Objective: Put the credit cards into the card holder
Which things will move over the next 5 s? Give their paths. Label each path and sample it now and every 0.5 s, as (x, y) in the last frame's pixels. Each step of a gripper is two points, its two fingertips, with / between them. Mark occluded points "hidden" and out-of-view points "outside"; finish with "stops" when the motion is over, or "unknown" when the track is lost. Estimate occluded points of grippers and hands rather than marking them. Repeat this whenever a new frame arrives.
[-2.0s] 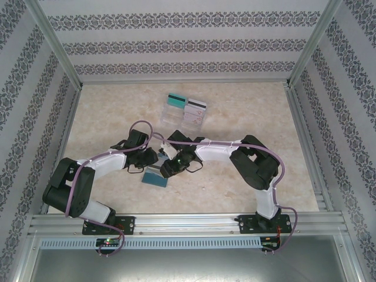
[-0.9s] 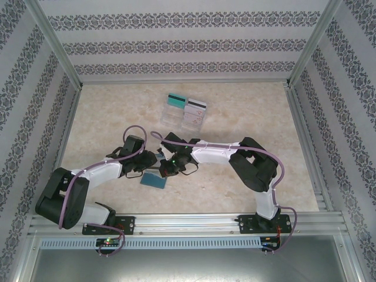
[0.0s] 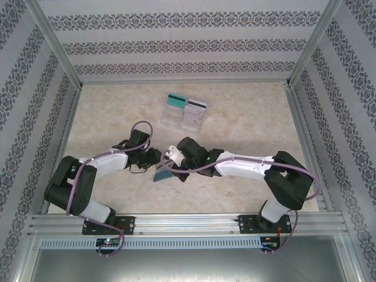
blue card holder wallet: (163, 169) (161, 171) (160, 171) (159, 175) (160, 175) (161, 175) (163, 174) (166, 173) (174, 169) (183, 165) (185, 165)
robot's left gripper: (155, 162)/(161, 160) (155, 162)/(161, 159) (155, 162)/(161, 159) (148, 160)/(153, 157) (141, 156)/(147, 153) (146, 156)/(150, 153) (147, 157)/(148, 156) (159, 168)/(159, 168) (160, 174)/(160, 173) (176, 176)/(176, 176) (165, 162)/(171, 161)
robot's right gripper: (171, 170)/(171, 170) (168, 173)/(168, 173) (167, 176)/(167, 175) (162, 170)/(163, 168) (166, 168)/(173, 162) (170, 207)/(175, 201) (162, 174)/(168, 170) (163, 171)/(170, 168) (170, 168)/(176, 165) (174, 159)/(180, 157) (179, 155)/(186, 152)

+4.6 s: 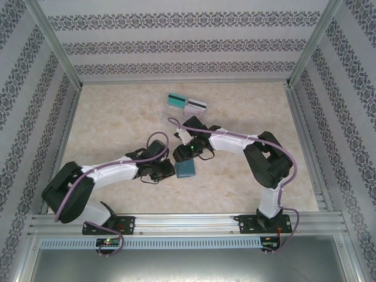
blue card holder wallet: (184, 164) (185, 165) (186, 166) (187, 165) (188, 164) (189, 162) (190, 160) (186, 155) (186, 153) (188, 155) (190, 155)
robot's left gripper: (171, 174)/(173, 174) (168, 162)/(173, 162) (171, 167)/(176, 167) (173, 167)/(179, 167) (178, 166)/(179, 166) (179, 166)/(179, 166) (182, 160)/(182, 160) (184, 154)/(184, 154) (189, 139)/(189, 139) (175, 151)/(175, 151) (183, 148)/(183, 148)
robot's right gripper: (176, 159)/(182, 156) (181, 157)/(188, 155) (183, 163)/(190, 163) (184, 162)/(191, 161) (185, 161)/(192, 160) (186, 161)/(193, 160) (187, 158)/(193, 158) (189, 155)/(196, 156) (191, 157)/(198, 158) (193, 156)/(200, 157) (195, 153)/(202, 156)

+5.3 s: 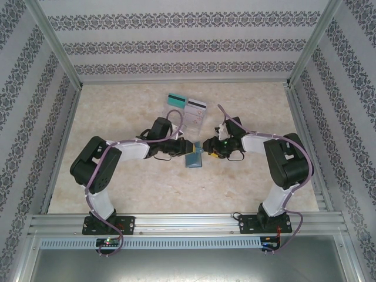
blue card holder wallet: (194, 155) (192, 156) (191, 156) (192, 157) (188, 152) (183, 145) hidden (189, 166) (191, 166) (181, 166) (172, 170)
robot's left gripper: (193, 151)/(195, 151) (189, 156)/(199, 153) (179, 153)/(191, 151) (184, 157)/(193, 154) (190, 154)/(192, 153) (184, 138)/(186, 139) (190, 157)/(193, 161) (187, 153)/(199, 164) (178, 182)/(187, 182) (169, 165)/(176, 164) (170, 149)/(178, 148)
robot's right gripper: (202, 150)/(209, 153) (214, 149)/(221, 153) (197, 152)/(202, 152) (198, 157)/(203, 157) (198, 154)/(203, 156) (209, 144)/(215, 147) (219, 145)/(225, 148) (213, 144)/(218, 147) (191, 153)/(196, 154) (190, 162)/(195, 163) (184, 169)/(190, 170)

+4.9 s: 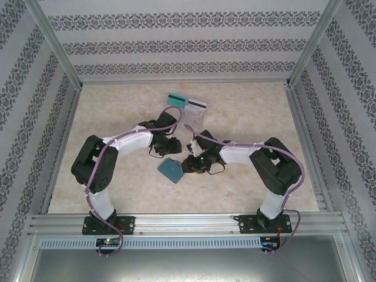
blue card holder wallet: (172, 170) (172, 170) (172, 170) (176, 167) (179, 164) stops
robot's left gripper: (170, 152)/(178, 151) (155, 148)/(163, 145) (155, 181)/(162, 177) (169, 162)/(174, 158) (167, 160)/(171, 158) (172, 167)/(174, 166) (174, 166)/(176, 166) (174, 166)/(176, 166) (174, 167)/(176, 166) (174, 167)/(176, 166) (169, 158)/(178, 157)
robot's right gripper: (183, 171)/(188, 171) (186, 159)/(192, 159) (177, 159)/(184, 159) (179, 160)/(186, 161) (188, 159)/(194, 161) (184, 163)/(189, 164) (184, 163)/(189, 164) (184, 163)/(189, 165) (183, 164)/(189, 165) (183, 164)/(189, 165) (183, 154)/(191, 154)

